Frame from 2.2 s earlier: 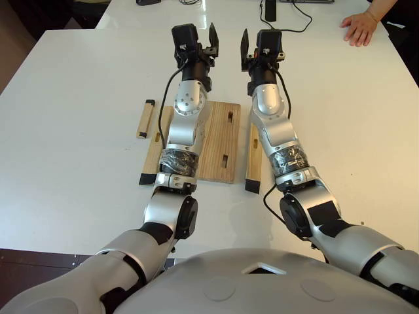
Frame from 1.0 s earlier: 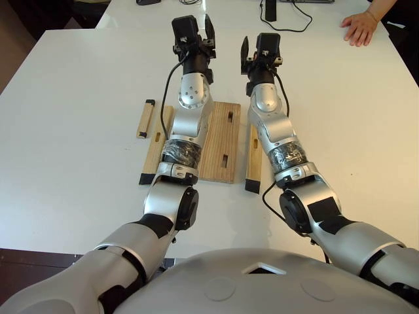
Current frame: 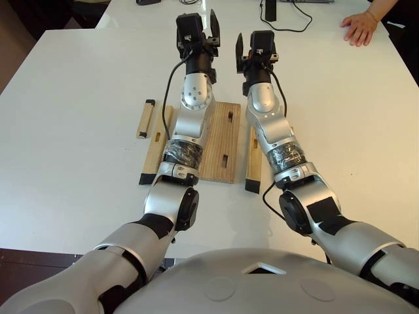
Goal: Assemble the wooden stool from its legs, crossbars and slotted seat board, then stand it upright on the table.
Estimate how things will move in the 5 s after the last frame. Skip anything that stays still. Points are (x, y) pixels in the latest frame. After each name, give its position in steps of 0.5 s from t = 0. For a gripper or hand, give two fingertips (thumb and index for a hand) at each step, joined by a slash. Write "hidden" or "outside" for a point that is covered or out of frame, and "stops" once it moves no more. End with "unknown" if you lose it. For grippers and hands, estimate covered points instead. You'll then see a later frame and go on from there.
short wooden crossbar with two black ends: (146, 118) (146, 118) (146, 118) (146, 118) (152, 107) (178, 49) (203, 4) (224, 18) (236, 31) (237, 33) (258, 53)
left gripper: (185, 14)/(213, 9) (167, 40)/(195, 37) (128, 84)/(154, 82) (132, 106)/(153, 106) (141, 112)/(158, 114) (171, 53)/(182, 54) (198, 12)/(204, 13) (210, 39)/(216, 45) (215, 55)/(221, 63) (215, 58)/(223, 67) (213, 55)/(228, 62)
right gripper: (240, 33)/(270, 33) (236, 34)/(266, 33) (228, 37)/(259, 35) (229, 41)/(259, 39) (230, 44)/(259, 43) outside outside (261, 0)/(279, 0) (257, 0)/(269, 0) (259, 0)/(267, 0) (271, 28)/(277, 24)
human hand: (340, 26)/(345, 40) (354, 23)/(356, 35) (376, 18)/(375, 26) outside outside outside outside outside outside outside outside

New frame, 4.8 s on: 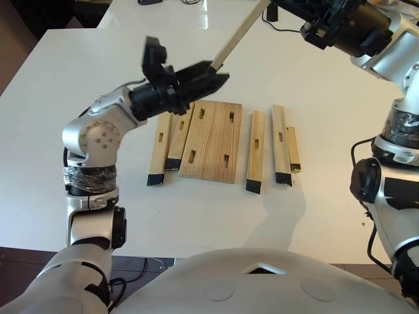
short wooden crossbar with two black ends: (240, 33) (284, 82) (292, 118) (288, 123) (288, 118) (288, 114) (291, 113) (292, 114) (292, 114) (288, 111) (285, 108)
slotted wooden leg with black tip: (280, 145) (280, 145) (279, 145) (279, 144) (279, 140) (278, 136) (279, 136) (280, 136) (280, 136) (278, 133) (276, 130)
left gripper: (216, 62)/(229, 76) (209, 43)/(226, 42) (205, 53)/(222, 48) (207, 53)/(224, 48) (209, 52)/(227, 47) (202, 54)/(220, 49) (207, 58)/(225, 54) (213, 60)/(231, 57) (215, 62)/(232, 58) (208, 56)/(226, 51) (201, 50)/(219, 43)
right gripper: (264, 0)/(272, 0) (283, 71)/(285, 60) (286, 113)/(286, 101) (283, 118)/(283, 106) (283, 114)/(284, 101) (299, 76)/(307, 58) (290, 60)/(304, 46) (276, 59)/(292, 49) (270, 53)/(287, 43) (276, 86)/(291, 75) (282, 118)/(296, 107)

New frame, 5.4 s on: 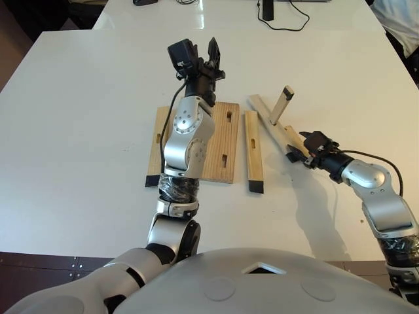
short wooden crossbar with two black ends: (282, 106) (282, 106) (280, 106) (276, 107) (275, 107) (274, 108) (273, 109) (281, 96) (310, 40) (310, 4) (297, 18)
slotted wooden leg with black tip: (274, 128) (274, 128) (272, 129) (271, 128) (270, 128) (270, 128) (270, 128) (272, 118) (285, 68) (277, 42) (247, 58)
left gripper: (196, 44)/(213, 37) (198, 43)/(216, 35) (202, 44)/(220, 37) (204, 44)/(222, 37) (205, 44)/(222, 37) (205, 44)/(223, 37) (206, 42)/(223, 35) (206, 38)/(222, 29) (207, 26)/(220, 17) (198, 3)/(218, 3) (220, 20)/(236, 18)
right gripper: (287, 145)/(299, 133) (274, 141)/(291, 128) (277, 142)/(289, 133) (276, 143)/(285, 136) (276, 144)/(288, 136) (275, 146)/(289, 136) (272, 146)/(288, 136) (274, 135)/(290, 129) (281, 90)/(297, 90) (281, 74)/(297, 69) (268, 106)/(280, 93)
human hand: outside outside outside outside (414, 35)/(409, 39) (405, 39)/(402, 47) outside outside outside outside outside

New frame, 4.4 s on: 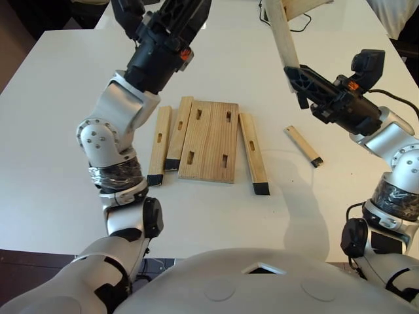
short wooden crossbar with two black ends: (312, 1) (299, 16) (288, 32) (274, 42) (238, 71) (207, 121) (210, 130) (216, 131) (221, 131) (224, 133) (224, 136)
slotted wooden seat board: (210, 142) (210, 142) (210, 142) (210, 142) (210, 142) (210, 142) (212, 141) (216, 137) (220, 134) (222, 133) (220, 135)
slotted wooden leg with black tip: (283, 39) (253, 55) (229, 69) (217, 73) (191, 86) (161, 116) (165, 124) (172, 125) (180, 127) (184, 130) (183, 136)
left gripper: (193, 0)/(214, 0) (216, 16)/(232, 15) (228, 33)/(241, 31) (224, 41)/(234, 41) (205, 61)/(211, 70) (184, 102)/(185, 122) (189, 112)/(189, 132) (195, 117)/(195, 137) (201, 122)/(201, 141) (195, 127)/(198, 142) (170, 132)/(180, 138)
right gripper: (284, 67)/(301, 65) (271, 99)/(283, 88) (260, 124)/(270, 108) (258, 127)/(265, 112) (273, 112)/(282, 103) (293, 105)/(308, 100) (292, 108)/(306, 103) (288, 114)/(302, 109) (283, 121)/(297, 115) (282, 126)/(296, 121) (285, 128)/(300, 124)

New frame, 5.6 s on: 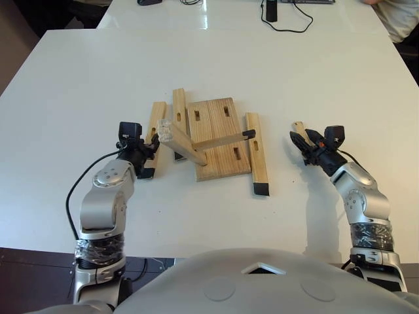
slotted wooden leg with black tip: (153, 140) (153, 140) (134, 97) (150, 22) (190, 26) (218, 44) (236, 50) (281, 52) (278, 111) (275, 134) (271, 134)
left gripper: (141, 139)/(158, 134) (145, 150)/(161, 148) (131, 117)/(145, 112) (138, 27)/(159, 39) (168, 30)/(185, 56) (189, 52)/(202, 85) (171, 51)/(185, 77) (122, 29)/(141, 39) (115, 71)/(120, 66) (115, 82)/(117, 74) (118, 77)/(121, 69)
right gripper: (290, 132)/(305, 129) (290, 132)/(305, 130) (298, 92)/(315, 91) (277, 16)/(299, 16) (247, 12)/(274, 2) (227, 20)/(257, 3) (236, 29)/(259, 12) (264, 54)/(273, 35) (262, 119)/(264, 98) (259, 146)/(258, 125) (256, 146)/(254, 126)

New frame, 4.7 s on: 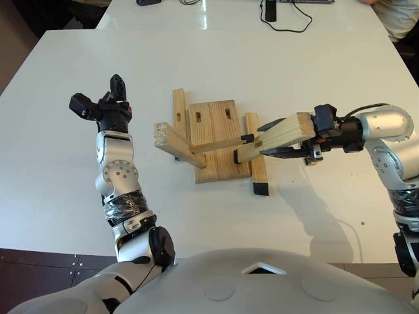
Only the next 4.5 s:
short wooden crossbar with two black ends: (222, 144) (220, 140) (219, 135) (216, 127) (211, 113) (210, 114) (209, 112) (214, 110) (219, 108) (225, 105)
slotted wooden leg with black tip: (274, 139) (267, 132) (261, 126) (257, 119) (248, 109) (248, 108) (246, 106) (251, 102) (256, 99) (262, 95)
slotted wooden seat board: (218, 141) (220, 138) (220, 135) (220, 129) (217, 118) (217, 119) (217, 118) (219, 116) (221, 114) (224, 112)
slotted wooden leg with black tip: (179, 145) (178, 139) (177, 133) (174, 123) (170, 105) (170, 105) (169, 104) (175, 102) (183, 101) (192, 99)
left gripper: (115, 82)/(117, 74) (133, 51)/(145, 50) (183, 24)/(210, 43) (220, 58)/(248, 86) (209, 97)/(236, 108) (207, 94)/(221, 100) (217, 94)/(230, 98) (200, 94)/(212, 96) (175, 95)/(186, 93) (150, 95)/(160, 91)
right gripper: (259, 152)/(257, 130) (253, 143)/(251, 124) (247, 137)/(245, 119) (242, 129)/(242, 112) (233, 118)/(236, 101) (234, 118)/(237, 101) (232, 116)/(235, 99) (244, 115)/(248, 95) (259, 114)/(265, 91) (274, 113)/(283, 87)

